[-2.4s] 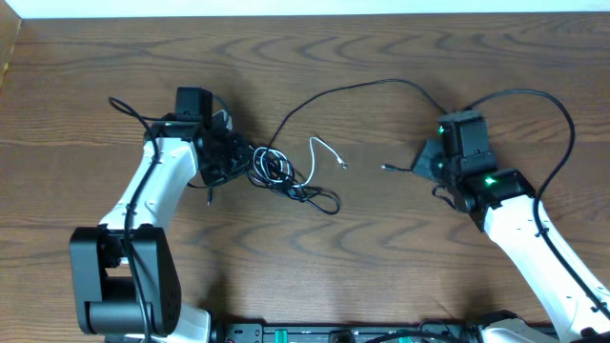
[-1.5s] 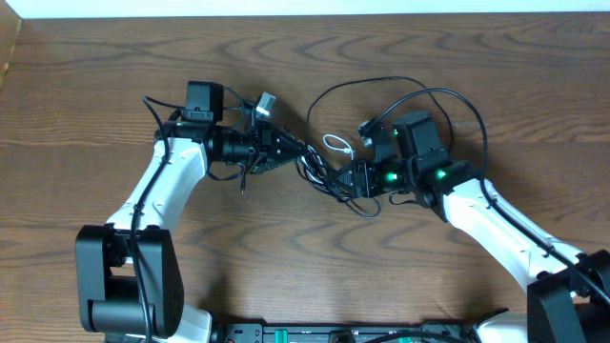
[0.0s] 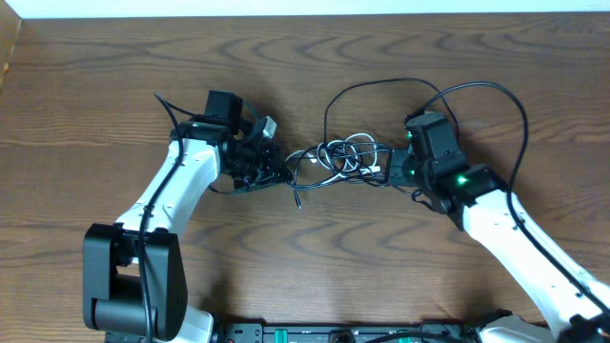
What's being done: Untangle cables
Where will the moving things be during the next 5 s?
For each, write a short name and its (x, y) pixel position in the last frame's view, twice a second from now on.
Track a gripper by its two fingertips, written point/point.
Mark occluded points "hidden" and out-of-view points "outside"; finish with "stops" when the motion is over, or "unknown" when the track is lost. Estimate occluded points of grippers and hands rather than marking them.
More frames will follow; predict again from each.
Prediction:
white cable: (341, 158) (322, 171) (303, 183) (306, 183) (310, 183) (313, 183) (316, 182) (319, 182) (322, 183) (324, 183) (320, 172)
long black cable: (364, 136) (355, 146) (345, 155) (352, 155) (358, 155) (363, 155) (365, 155) (366, 156) (368, 156) (370, 158) (364, 153)
short black cable: (345, 168) (329, 186) (313, 205) (319, 206) (325, 206) (331, 206) (335, 205) (338, 205) (340, 206) (342, 205) (348, 185)
robot's left gripper: (289, 179)/(290, 178) (265, 194)/(281, 189) (260, 184)/(276, 180) (276, 186)/(278, 186) (287, 178)/(289, 178) (278, 164)/(304, 161) (283, 151)/(309, 149) (296, 176)/(319, 176) (309, 186)/(323, 186) (316, 184)/(318, 184) (294, 154)/(295, 153)
robot's right gripper: (398, 158)/(398, 158) (404, 158)/(404, 158) (349, 169)/(355, 167) (315, 178)/(326, 173) (317, 185)/(333, 179) (320, 194)/(336, 189) (329, 199)/(342, 196) (340, 200)/(340, 200) (341, 200)/(341, 200) (343, 202)/(343, 202) (380, 198)/(380, 198)

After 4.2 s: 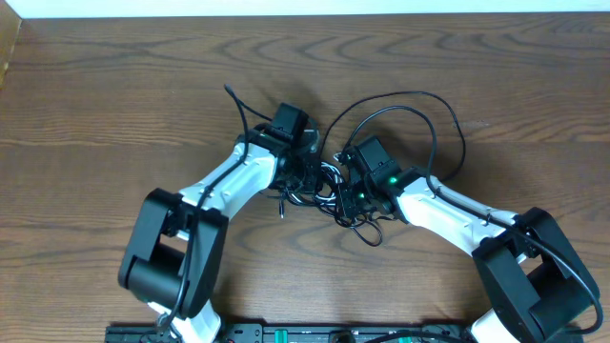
white cable: (323, 184) (324, 182) (317, 163) (302, 150) (277, 153) (260, 157) (255, 160) (255, 167) stops
long black cable: (368, 156) (372, 159) (356, 148) (343, 141) (331, 142) (315, 142) (313, 143) (315, 148) stops
short black cable: (340, 206) (344, 204) (352, 170) (372, 143) (418, 142) (455, 142) (460, 133) (491, 127) (547, 158) (498, 137) (447, 132)
robot's left gripper: (309, 187)/(323, 188) (313, 185)/(315, 185) (279, 143)/(280, 142) (263, 143)/(264, 143) (244, 142)/(246, 141) (202, 127)/(203, 127) (230, 116)/(231, 116) (238, 144)/(239, 143) stops
robot's right gripper: (341, 201)/(341, 201) (355, 204)/(355, 204) (392, 187)/(392, 187) (499, 136)/(499, 136) (566, 153)/(566, 153) outside (608, 154)/(608, 154) outside outside (548, 158)/(548, 158) (463, 142)/(465, 142)

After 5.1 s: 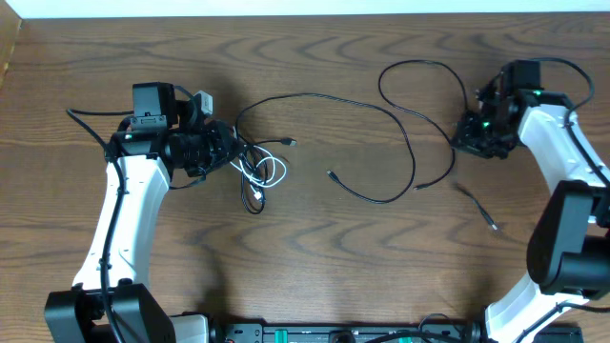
short black cable: (437, 131) (436, 132) (436, 132) (432, 130) (428, 128) (427, 128) (425, 127) (427, 126) (436, 131) (493, 165) (504, 178)
robot's right gripper: (454, 142)/(462, 146) (438, 143)/(457, 148) (441, 152)/(461, 160) (433, 149)/(453, 157) (427, 140)/(451, 153) (422, 136)/(448, 148) (433, 145)/(435, 146) (436, 157)/(436, 157) (464, 151)/(464, 151) (608, 140)/(608, 140) (600, 156)/(605, 161)

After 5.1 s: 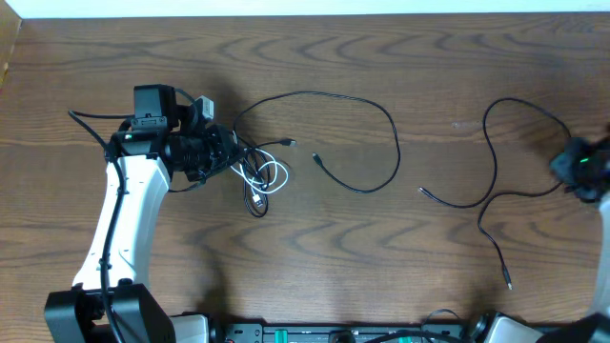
short black cable: (503, 179) (503, 179) (503, 179) (504, 179) (508, 179) (518, 186) (520, 184) (522, 164) (542, 156) (560, 161) (560, 166)
robot's right gripper: (560, 166)/(569, 173) (503, 184)/(523, 203) (492, 186)/(506, 205) (488, 178)/(498, 191) (505, 193)/(508, 197) (512, 203)/(515, 206) (511, 201)/(511, 201) (560, 164)/(560, 164) outside outside (520, 172)/(544, 188)

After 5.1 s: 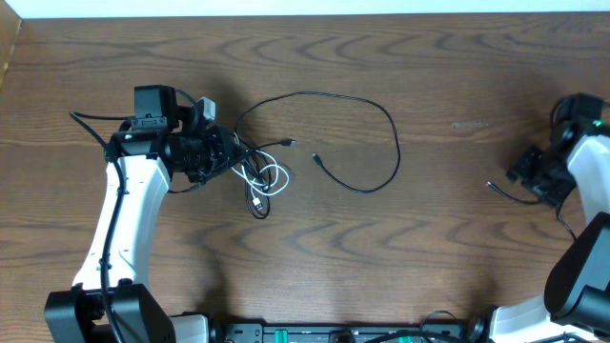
white cable: (261, 176) (261, 176) (262, 177) (262, 177) (263, 178) (281, 160) (291, 153) (300, 150) (292, 155) (280, 161) (280, 161)
long black cable: (309, 147) (309, 147) (309, 147) (309, 147) (309, 147) (319, 139) (322, 136) (322, 134) (314, 140) (305, 148) (305, 148)
short black cable: (560, 167) (562, 166) (576, 163) (589, 161) stops
robot's left gripper: (244, 154)/(245, 153) (244, 155)/(245, 154) (245, 155)/(246, 154) (246, 155)/(247, 154) (247, 155)/(248, 154) (275, 126)/(276, 126) (280, 118)/(280, 117) (273, 118)/(274, 117) (242, 130)/(258, 118) (226, 150)/(240, 143) (232, 184)/(243, 179)
robot's right gripper: (516, 180)/(539, 197) (518, 193)/(531, 210) (557, 218)/(557, 218) outside (443, 122)/(466, 129) (313, 168)/(337, 146) (288, 170)/(310, 144) (327, 150)/(327, 150) (442, 99)/(442, 99) (340, 147)/(355, 142) (307, 158)/(321, 152)

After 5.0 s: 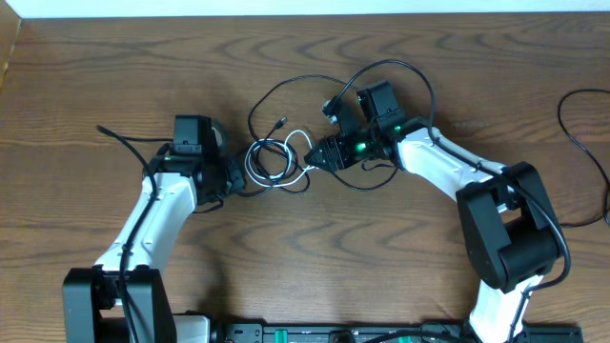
white cable: (280, 161) (280, 161) (282, 161) (285, 160) (305, 165) (324, 171) (324, 171) (324, 171) (325, 169) (331, 158) (347, 132)
long black cable: (305, 148) (305, 148) (305, 148) (305, 148) (309, 148) (313, 149) (313, 149) (313, 149) (312, 148) (312, 145) (315, 140)
robot's left gripper: (232, 184)/(243, 179) (236, 174)/(247, 169) (239, 177)/(248, 174) stops
robot's right gripper: (307, 158)/(321, 152) (298, 156)/(312, 148) (299, 151)/(310, 146) (311, 148)/(311, 148) (427, 106)/(427, 106) (505, 100)/(507, 101) (373, 138)/(393, 134) (338, 145)/(358, 134) (341, 142)/(353, 133) (389, 119)/(389, 119) (467, 61)/(467, 61)

